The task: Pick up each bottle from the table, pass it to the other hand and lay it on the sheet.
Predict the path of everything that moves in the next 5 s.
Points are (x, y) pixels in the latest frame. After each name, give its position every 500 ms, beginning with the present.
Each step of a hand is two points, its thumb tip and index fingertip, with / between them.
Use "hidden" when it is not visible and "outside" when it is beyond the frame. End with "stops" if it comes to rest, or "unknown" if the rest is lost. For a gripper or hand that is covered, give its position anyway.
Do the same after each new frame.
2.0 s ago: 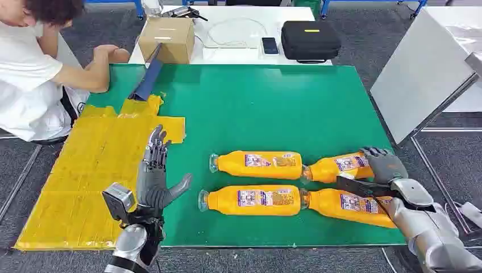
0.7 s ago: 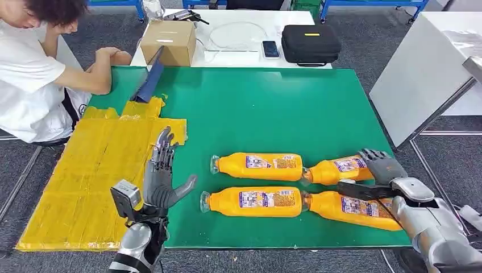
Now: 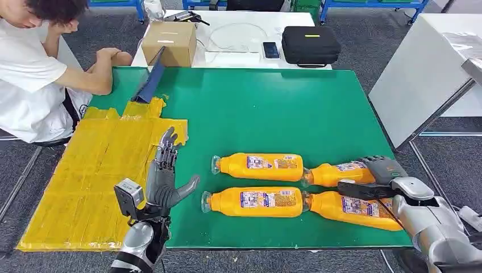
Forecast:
orange detergent bottle: (349, 173) (351, 176) (349, 173) (337, 162) (325, 150) (297, 145) (268, 140) (242, 139) (219, 145) (206, 150) (196, 156)
orange detergent bottle: (258, 166) (259, 167) (259, 168) (246, 166) stops
orange detergent bottle: (355, 210) (357, 212) (356, 215) (356, 218) stops
left robot hand: (197, 177)/(172, 127) (200, 176)/(176, 127) (200, 180)/(175, 131) (193, 185)/(165, 137) (194, 185)/(165, 136) (204, 182)/(176, 129) (213, 178)/(186, 121) (220, 179)/(194, 121) (223, 185)/(195, 131) (221, 184)/(191, 138) (218, 182)/(184, 144)
right robot hand: (359, 185)/(357, 159) (359, 187)/(359, 164) (353, 188)/(361, 164) (347, 180)/(356, 155) (336, 171)/(349, 146) (298, 168)/(318, 147) (261, 165)/(288, 149) (231, 166)/(261, 150) (214, 172)/(238, 153) (209, 179)/(227, 156) (207, 187)/(220, 159)
person's left hand: (70, 23)/(78, 24) (78, 80)/(79, 87) (81, 117)/(76, 126) (79, 117)/(74, 126) stops

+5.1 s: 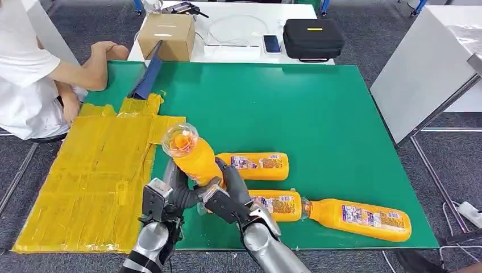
orange detergent bottle: (194, 158) (185, 153) (162, 141) (138, 147) (114, 152) (105, 155) (106, 155) stops
left robot hand: (218, 181)/(183, 145) (208, 173)/(168, 141) (181, 157)/(145, 128) (158, 158)/(130, 131) (134, 160)/(116, 134) (126, 160)/(111, 132) (129, 160)/(113, 127) (134, 162)/(118, 126) (137, 162)/(114, 120) (148, 162)/(119, 121) (158, 157)/(128, 117)
right robot hand: (207, 189)/(218, 159) (200, 189)/(218, 143) (227, 183)/(259, 126) (240, 180)/(283, 117) (254, 177)/(306, 109) (258, 175)/(313, 105) (256, 174)/(309, 105) (255, 173)/(303, 107) (253, 173)/(297, 108) (253, 189)/(268, 135) (270, 205)/(267, 154)
person's right hand: (111, 48)/(117, 44) (111, 48)/(117, 44) (111, 48)/(117, 44) (111, 49)/(117, 45) (111, 50)/(117, 46) (111, 51)/(117, 47) (111, 51)/(117, 47) (111, 51)/(117, 47) (111, 50)/(117, 46) (75, 23)/(82, 19) (144, 77)/(149, 95)

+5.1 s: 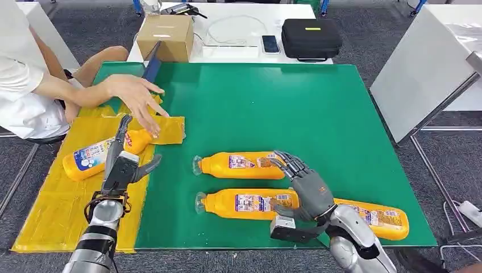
orange detergent bottle: (109, 153) (115, 151) (142, 111) (174, 54) (169, 41) (175, 42) stops
left robot hand: (160, 156)/(130, 116) (167, 153)/(138, 112) (173, 150)/(145, 109) (178, 148)/(150, 107) (185, 146)/(158, 104) (196, 141)/(172, 97) (200, 137)/(175, 93) (203, 136)/(178, 92) (206, 137)/(182, 92) stops
right robot hand: (274, 207)/(269, 158) (300, 203)/(298, 155) (307, 201)/(302, 155) (298, 196)/(289, 152) (276, 172)/(270, 125) (255, 161)/(244, 122) (245, 170)/(230, 137) (244, 174)/(232, 144) (245, 177)/(237, 149) (247, 179)/(242, 154) (244, 173)/(241, 144)
person's right hand: (163, 92)/(168, 116) (172, 95)/(179, 120) (164, 61)/(171, 79) (152, 12)/(157, 19) (158, 3)/(166, 9) (166, 8)/(174, 11) outside outside outside outside outside

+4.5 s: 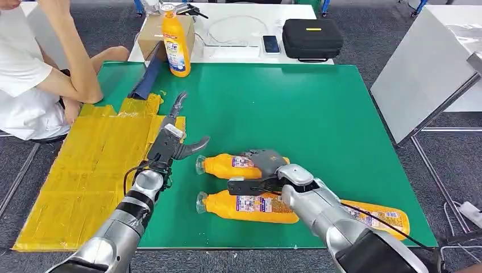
orange detergent bottle: (244, 167) (244, 157) (245, 143) (250, 124) (251, 119) (232, 126) (214, 136) (210, 136) (207, 136) (181, 120) (149, 99)
left robot hand: (209, 138)/(185, 93) (206, 139)/(183, 95) (204, 141)/(182, 97) (205, 144)/(185, 100) (212, 148)/(198, 103) (219, 148)/(207, 103) (221, 150)/(211, 101) (220, 149)/(214, 107) (219, 147)/(216, 113) (190, 132)/(186, 99) (154, 115)/(149, 79)
right robot hand: (247, 179)/(242, 154) (244, 173)/(241, 144) (246, 162)/(246, 129) (254, 149)/(258, 112) (257, 147)/(269, 111) (239, 154)/(251, 118) (222, 162)/(232, 126) (218, 163)/(228, 126) (214, 164)/(224, 127) (218, 162)/(243, 119) (224, 160)/(267, 109)

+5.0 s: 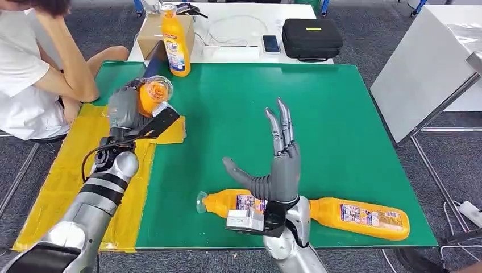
orange detergent bottle: (149, 99) (130, 138) (120, 162) (122, 163) (124, 163) (124, 164) (124, 164) (125, 163) (139, 142) (166, 82) (174, 54)
orange detergent bottle: (250, 205) (250, 205) (250, 205) (250, 205) (250, 205) (250, 205) (250, 205) (250, 205) (250, 204) (253, 200) (256, 193)
left robot hand: (154, 115)/(149, 79) (147, 149)/(147, 119) (145, 170)/(145, 143) (149, 173)/(145, 141) (154, 175)/(145, 139) (147, 173)/(122, 125) (138, 169)/(102, 114) (130, 167)/(92, 112) (126, 166)/(86, 113) (125, 167)/(86, 115) (125, 169)/(87, 117)
right robot hand: (224, 160)/(267, 109) (228, 163)/(269, 109) (229, 167)/(264, 111) (227, 172)/(252, 118) (226, 177)/(239, 124) (232, 205)/(228, 156) (238, 228)/(224, 183) (246, 231)/(231, 189) (252, 228)/(237, 188) (257, 220)/(245, 180) (263, 210)/(254, 174)
person's right hand: (56, 8)/(66, 8) (57, 8)/(68, 9) (62, 8)/(72, 11) (72, 9)/(82, 12) (82, 10)/(91, 13) (129, 58)/(134, 76) (170, 113)/(165, 143) (179, 127)/(172, 159) (161, 86)/(164, 110) (157, 36)/(163, 48) (164, 20)/(170, 29)

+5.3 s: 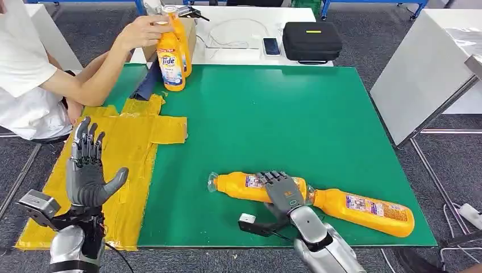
orange detergent bottle: (170, 57) (170, 55) (166, 52) (167, 52) (167, 51) (168, 51) (167, 50) (167, 52) (164, 49) stops
orange detergent bottle: (258, 188) (262, 184) (267, 146) (258, 149) (250, 153) (238, 159) (212, 172) (205, 174) (204, 173) (193, 164) (144, 136)
left robot hand: (126, 170)/(88, 118) (130, 168)/(99, 118) (198, 183)/(185, 133) (204, 186)/(193, 136) (210, 190)/(202, 139) (215, 191)/(209, 140) (213, 185)/(207, 136) (212, 181)/(214, 143) (213, 180)/(214, 153) (204, 173)/(205, 144) (162, 148)/(162, 115)
right robot hand: (267, 205)/(258, 174) (271, 202)/(261, 171) (269, 170)/(282, 135) (261, 174)/(274, 140) (253, 178)/(266, 145) (242, 184)/(254, 151) (219, 198)/(226, 164) (212, 199)/(219, 165) (210, 198)/(218, 165) (212, 195)/(226, 157) (217, 193)/(249, 138)
person's right hand: (166, 19)/(172, 29) (166, 17)/(172, 26) (160, 12)/(166, 22) (160, 12)/(166, 21) (160, 12)/(166, 20) (160, 11)/(166, 19) (159, 9)/(165, 17) (162, 13)/(169, 24) (159, 10)/(165, 21) stops

